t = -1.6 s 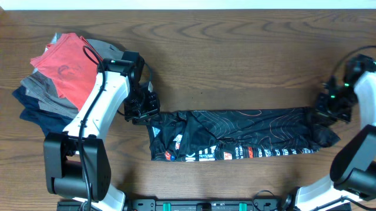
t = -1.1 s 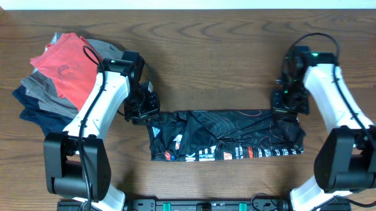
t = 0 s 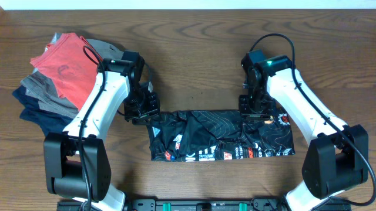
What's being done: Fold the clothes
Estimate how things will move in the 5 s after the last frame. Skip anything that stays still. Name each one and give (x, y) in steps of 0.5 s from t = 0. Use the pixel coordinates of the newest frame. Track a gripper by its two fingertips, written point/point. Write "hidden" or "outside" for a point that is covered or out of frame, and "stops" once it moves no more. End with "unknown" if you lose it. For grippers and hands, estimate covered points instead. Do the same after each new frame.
black printed shirt: (221, 135) (221, 135) (221, 135) (221, 135) (221, 135) (221, 135) (221, 135) (221, 135) (224, 135) (228, 135) (213, 135)
robot's left gripper: (150, 124)/(160, 120) (149, 129)/(160, 125) (149, 129)/(160, 125) (150, 127)/(161, 124) (150, 127)/(161, 124) (150, 127)/(161, 124) (148, 128)/(162, 124) (148, 137)/(168, 132) (163, 139)/(183, 136) (173, 141)/(174, 141) (139, 116)/(140, 116)
robot's right gripper: (246, 121)/(254, 122) (259, 122)/(267, 122) (231, 109)/(237, 110) (243, 120)/(252, 120) (250, 130)/(260, 130) (239, 142)/(239, 142) (236, 149)/(240, 148) (248, 120)/(261, 119) (250, 120)/(263, 120) (250, 121)/(264, 120) (275, 120)/(290, 123)

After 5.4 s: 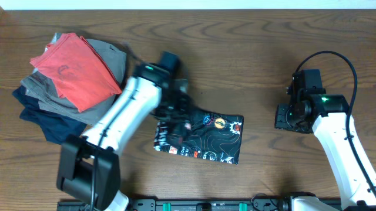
black printed shirt: (201, 135) (209, 137) (215, 139) (215, 138) (214, 137) (218, 137) (227, 135) (229, 134) (229, 134) (229, 135) (241, 132)
robot's left gripper: (184, 121)/(185, 121) (216, 132)/(217, 132) (224, 134)/(227, 135) (208, 125)/(223, 129) (155, 99)/(170, 96) (151, 101)/(166, 97) (151, 101)/(166, 97) (157, 99)/(178, 95) (188, 102)/(209, 103) (203, 118)/(218, 119) (192, 139)/(202, 138)
robot's right gripper: (277, 121)/(291, 124) (277, 122)/(292, 125) (277, 122)/(292, 125) (260, 119)/(274, 120) (218, 136)/(231, 127) (231, 131)/(231, 131) (258, 126)/(269, 126) (275, 130)/(286, 131) (253, 122)/(267, 124) (237, 147)/(248, 148) (247, 137)/(257, 140)

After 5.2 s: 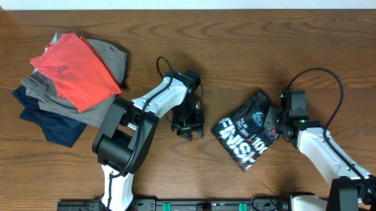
black printed shirt: (248, 130) (251, 130) (250, 130) (247, 132) (246, 132) (246, 132) (247, 137) (237, 113) (179, 89) (121, 66) (87, 53)
robot's left gripper: (192, 139)/(202, 138) (212, 98)/(230, 98) (224, 126)/(232, 128) (217, 138)/(221, 139) (213, 95)/(236, 97) (223, 102)/(242, 106) (245, 115)/(255, 119) (229, 92)/(229, 92) (158, 33)/(159, 33) (95, 33)/(96, 33) (48, 44)/(49, 43)
robot's right gripper: (265, 114)/(278, 118) (274, 122)/(288, 127) (268, 128)/(280, 133) (269, 108)/(282, 111) (268, 116)/(283, 119) (268, 119)/(283, 122) (268, 120)/(284, 124) (284, 112)/(301, 117) (293, 111)/(310, 118) stops

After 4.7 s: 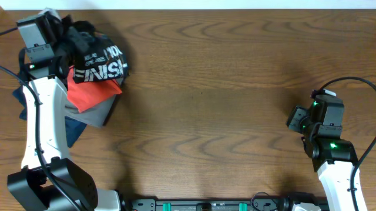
black printed shirt: (98, 56) (84, 55) (75, 56) (72, 56) stops
robot's left gripper: (75, 39)/(75, 39) (36, 59)/(49, 47) (33, 52)/(54, 33) (105, 116)/(133, 104) (94, 133)/(125, 123) (79, 151)/(114, 144) stops
robot's right gripper: (294, 109)/(311, 116) (293, 109)/(311, 116) (285, 110)/(306, 116) (260, 131)/(285, 137) (274, 119)/(303, 125) (287, 121)/(320, 127) (285, 129)/(317, 135) (284, 123)/(320, 122) (273, 118)/(305, 115) stops

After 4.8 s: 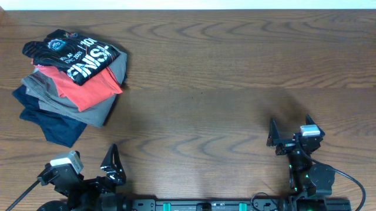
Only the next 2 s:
robot's left gripper: (79, 152)/(114, 145) (80, 152)/(114, 144) (92, 134)/(122, 127) (100, 122)/(128, 116) (103, 121)/(131, 117)

